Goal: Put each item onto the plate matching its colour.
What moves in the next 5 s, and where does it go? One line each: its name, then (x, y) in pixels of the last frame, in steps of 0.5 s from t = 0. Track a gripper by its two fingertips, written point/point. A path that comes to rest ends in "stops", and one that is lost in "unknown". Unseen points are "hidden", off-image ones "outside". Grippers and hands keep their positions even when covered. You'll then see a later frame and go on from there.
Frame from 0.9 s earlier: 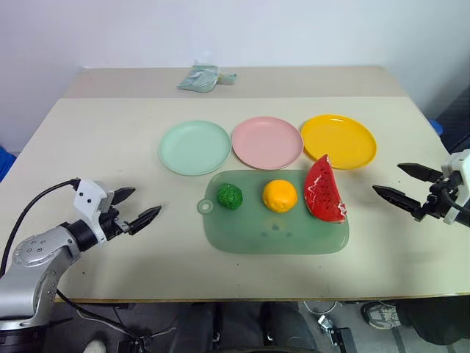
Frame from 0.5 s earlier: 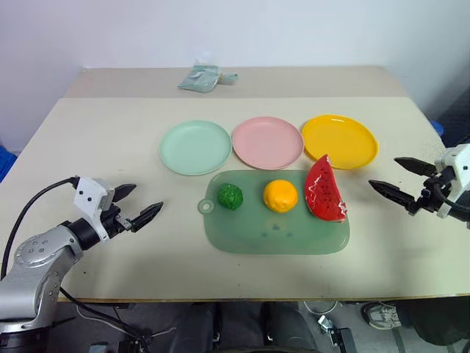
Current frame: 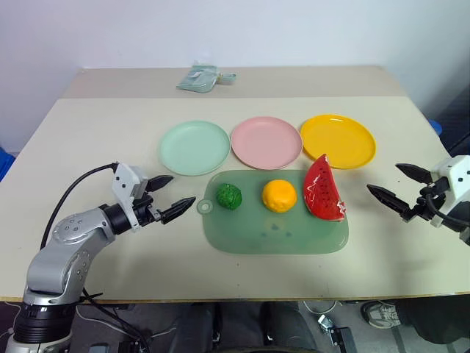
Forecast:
green lime: (230, 196) (232, 196) (226, 185) (208, 158) (198, 141) (200, 142) (201, 142) (201, 142) (201, 142) (201, 142) (196, 143)
yellow-orange citrus fruit: (280, 196) (283, 196) (284, 196) (284, 196) (284, 196) (284, 196) (284, 196) (283, 195) (282, 193) (338, 120) (358, 136)
red watermelon slice: (323, 192) (326, 192) (328, 193) (328, 193) (328, 193) (328, 193) (327, 191) (327, 189) (328, 186) (328, 184) (323, 179)
left gripper: (173, 177)/(196, 197) (209, 182)/(225, 207) (218, 175)/(231, 193) (202, 152)/(217, 161) (199, 140)/(217, 147) (253, 162)/(267, 187) (260, 172)/(273, 203) (249, 179)/(260, 212) (240, 185)/(250, 218) (239, 187)/(250, 219) (240, 183)/(253, 216)
right gripper: (395, 165)/(366, 185) (382, 166)/(357, 191) (371, 166)/(347, 194) (355, 167)/(333, 196) (347, 166)/(325, 195) (350, 156)/(326, 185) (335, 161)/(313, 189) (311, 172)/(291, 199) (290, 181)/(273, 205) (342, 114)/(324, 130) (357, 121)/(340, 132)

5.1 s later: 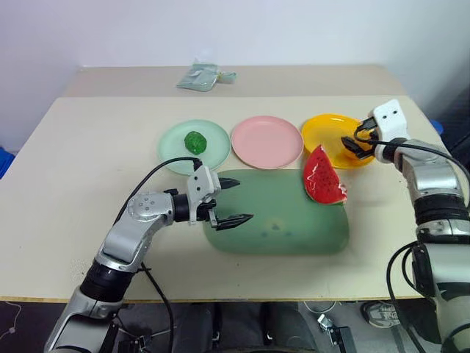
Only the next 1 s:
left gripper: (241, 182)/(254, 215) (223, 173)/(238, 204) (218, 172)/(233, 204)
right gripper: (357, 127)/(341, 138) (338, 166)/(317, 181) (333, 168)/(318, 179)

